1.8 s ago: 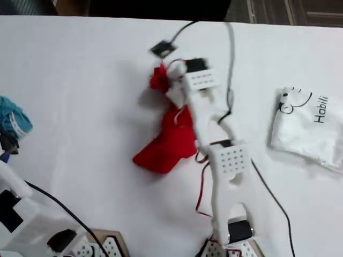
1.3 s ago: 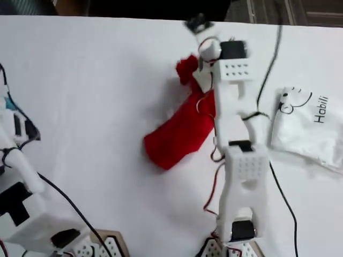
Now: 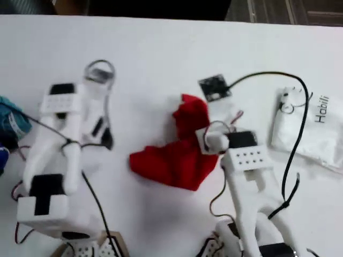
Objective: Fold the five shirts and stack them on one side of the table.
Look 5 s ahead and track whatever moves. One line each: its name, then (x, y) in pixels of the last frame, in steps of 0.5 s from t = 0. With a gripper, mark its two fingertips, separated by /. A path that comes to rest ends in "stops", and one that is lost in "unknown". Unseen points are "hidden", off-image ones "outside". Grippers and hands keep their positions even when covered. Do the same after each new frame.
red T-shirt: (181, 152) (186, 154) (186, 154) (187, 153) (187, 153) (184, 149) (180, 121) (183, 129) (189, 129) stops
left gripper: (111, 149)/(106, 147) (141, 155)/(126, 148) (143, 161)/(128, 152) (144, 162)/(134, 156) (145, 163)/(139, 160) (140, 160)/(136, 158) (108, 121)/(104, 119) (100, 113)/(94, 111) (145, 117)/(129, 111) (149, 120)/(134, 112) (148, 124)/(137, 117)
right gripper: (205, 139)/(209, 138) (213, 142)/(217, 141) (213, 142)/(217, 141) (213, 142)/(217, 141) (213, 141)/(217, 140) (212, 136)/(216, 135) (208, 111)/(214, 109) (208, 114)/(219, 111) (246, 127)/(256, 125) (249, 131)/(259, 128) (249, 131)/(259, 128)

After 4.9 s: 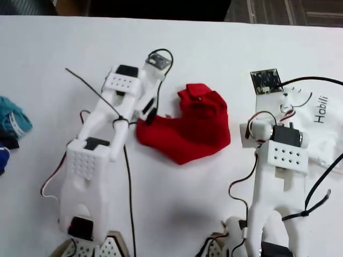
red T-shirt: (188, 129) (185, 126) (174, 125) (156, 125) (141, 133) (143, 137) stops
left gripper: (148, 125)/(136, 116) (146, 120)/(143, 118) (126, 119)/(122, 118) (94, 126)/(90, 124) (65, 148)/(61, 147) (65, 148)/(61, 146) (65, 145)/(61, 143) (65, 142)/(61, 141) (65, 140)/(61, 139) stops
right gripper: (249, 131)/(259, 128) (249, 131)/(259, 128) (238, 119)/(249, 116) (207, 99)/(220, 95) (178, 108)/(192, 103) (197, 142)/(208, 138) (199, 156)/(212, 150) (200, 170)/(215, 163) (199, 162)/(211, 157) (199, 160)/(203, 158) (200, 146)/(204, 144)

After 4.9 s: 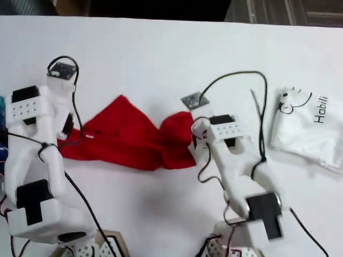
red T-shirt: (143, 139) (138, 133) (147, 133) (159, 133) (166, 139) (170, 154) (179, 166) (176, 161) (158, 123) (152, 111) (152, 117)
left gripper: (65, 140)/(61, 139) (63, 127)/(59, 126) (46, 123)/(39, 121) (25, 120)/(16, 118) (19, 122)/(7, 119) (23, 143)/(11, 139) (17, 157)/(3, 153) (16, 142)/(2, 137) (26, 87)/(14, 82) (52, 71)/(45, 68) (67, 78)/(62, 77)
right gripper: (198, 153)/(203, 150) (205, 120)/(210, 117) (235, 104)/(247, 100) (271, 92)/(291, 88) (295, 86)/(319, 81) (309, 110)/(335, 109) (329, 122)/(342, 123) (311, 95)/(340, 90) (269, 44)/(285, 40) (241, 33)/(248, 30) (232, 42)/(237, 39)

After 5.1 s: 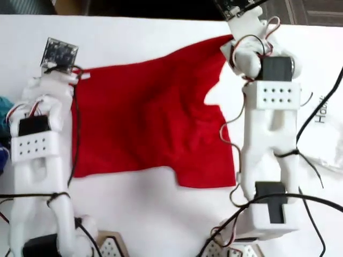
red T-shirt: (152, 117) (151, 116) (151, 121) (149, 115) (146, 109) (144, 104) (143, 99) (147, 111) (149, 118) (151, 124) (152, 127)
left gripper: (68, 78)/(62, 77) (68, 80)/(63, 79) (72, 90)/(67, 89) (69, 94)/(65, 92) (65, 71)/(61, 69) (65, 61)/(60, 60) (62, 48)/(58, 47) (69, 75)/(65, 74) (67, 94)/(62, 93) (62, 111)/(58, 110) (62, 119)/(57, 118)
right gripper: (230, 42)/(236, 40) (216, 36)/(221, 34) (206, 51)/(211, 48) (204, 40)/(209, 37) (198, 35)/(202, 32) (192, 23)/(197, 20) (190, 18)/(195, 15) (196, 41)/(200, 39) (201, 59)/(209, 55) (207, 76)/(219, 70) (195, 84)/(208, 77)

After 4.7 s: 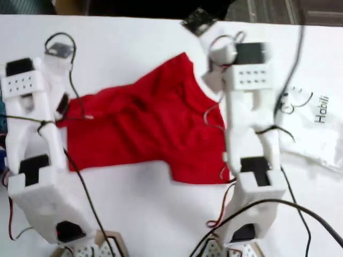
right gripper: (210, 83)/(223, 76) (186, 85)/(199, 77) (162, 86)/(174, 78) (157, 90)/(163, 86) (168, 82)/(172, 79) (181, 79)/(186, 76) (188, 87)/(195, 84) (188, 113)/(199, 106) (191, 125)/(202, 114) (193, 132)/(202, 120) (195, 140)/(200, 128)

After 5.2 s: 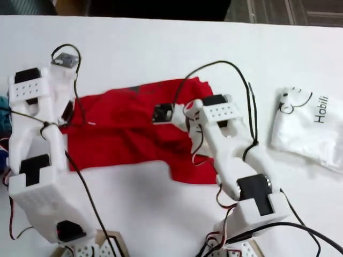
red T-shirt: (151, 130) (151, 130) (151, 130) (151, 130) (151, 130) (151, 130) (151, 130) (152, 131) (152, 131) (154, 134) (154, 138)
left gripper: (64, 123)/(60, 122) (64, 123)/(60, 122) (64, 123)/(60, 122) (64, 123)/(60, 122) (64, 123)/(60, 122) (64, 123)/(60, 122) (65, 122)/(61, 120) (66, 119)/(62, 117) (67, 116)/(63, 114) (67, 131)/(63, 128) (72, 151)/(68, 149)
right gripper: (195, 143)/(200, 131) (188, 142)/(192, 130) (192, 146)/(197, 135) (192, 145)/(195, 138) (196, 141)/(199, 137) (197, 138)/(200, 134) (199, 128)/(202, 124) (204, 113)/(207, 109) (210, 98)/(213, 94) (215, 110)/(218, 106) (215, 146)/(218, 142)

